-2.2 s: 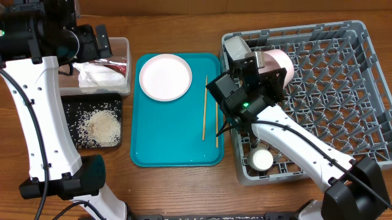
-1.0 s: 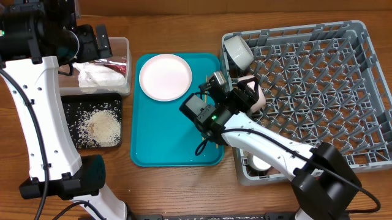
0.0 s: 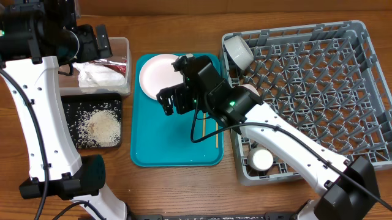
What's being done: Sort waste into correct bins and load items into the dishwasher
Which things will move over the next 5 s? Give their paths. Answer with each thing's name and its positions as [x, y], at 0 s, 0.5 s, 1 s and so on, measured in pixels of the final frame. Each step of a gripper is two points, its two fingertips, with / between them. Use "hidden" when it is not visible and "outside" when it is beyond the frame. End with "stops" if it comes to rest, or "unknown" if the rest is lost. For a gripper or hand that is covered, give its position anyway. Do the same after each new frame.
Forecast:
pink plate: [165, 77] [165, 77] [165, 77] [170, 82] [214, 60] [282, 41] [289, 51] [275, 61] [279, 64] stops
robot's right gripper: [159, 98]/[186, 87] [173, 87]/[191, 87] [186, 89]/[197, 91] [194, 94]/[194, 94] [246, 50]/[246, 50] [339, 40]/[339, 40] [323, 43]/[323, 43] [294, 50]/[301, 47] [278, 30]/[320, 27] [241, 46]/[277, 44] [239, 41]/[273, 45]

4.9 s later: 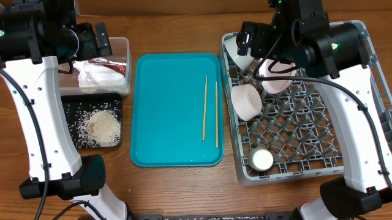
wooden chopstick: [205, 108] [205, 108] [205, 108] [205, 108] [204, 108] [203, 108] [202, 108] [201, 109] hidden [268, 102] [267, 102]
robot's right gripper: [239, 41]/[273, 45] [238, 38]/[273, 42] [238, 37]/[272, 41] [227, 44]/[260, 46] [189, 71]/[213, 73] [192, 77]/[216, 80] [194, 107]/[211, 106] [201, 112]/[201, 112] [222, 85]/[222, 85] [277, 90]/[284, 89] [210, 78]/[224, 75]

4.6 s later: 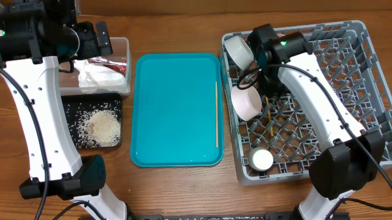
wooden chopstick: [217, 114] [217, 114] [217, 114] [217, 114] [211, 116] [200, 117] [223, 110] [245, 102] [267, 95] stops
robot's right gripper: [276, 91]/[288, 88] [197, 89]/[211, 86] [202, 115]/[215, 112] [204, 117]/[218, 114] [198, 119]/[213, 117] [201, 119]/[201, 119] [255, 79]/[255, 79] [284, 80]/[296, 79] [270, 68]/[308, 71] [290, 80]/[333, 84] [313, 72]/[356, 71]

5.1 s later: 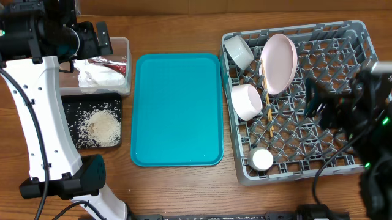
robot's left gripper: [72, 53]/[110, 43] [72, 53]/[110, 43] [72, 53]/[110, 43] [72, 53]/[110, 43] [72, 53]/[110, 43] [81, 19]/[119, 13] [103, 74]/[139, 77] [112, 120]/[145, 123] [111, 128]/[144, 130] stops
robot's right gripper: [307, 83]/[348, 81] [280, 120]/[312, 115] [279, 126]/[310, 121] stops

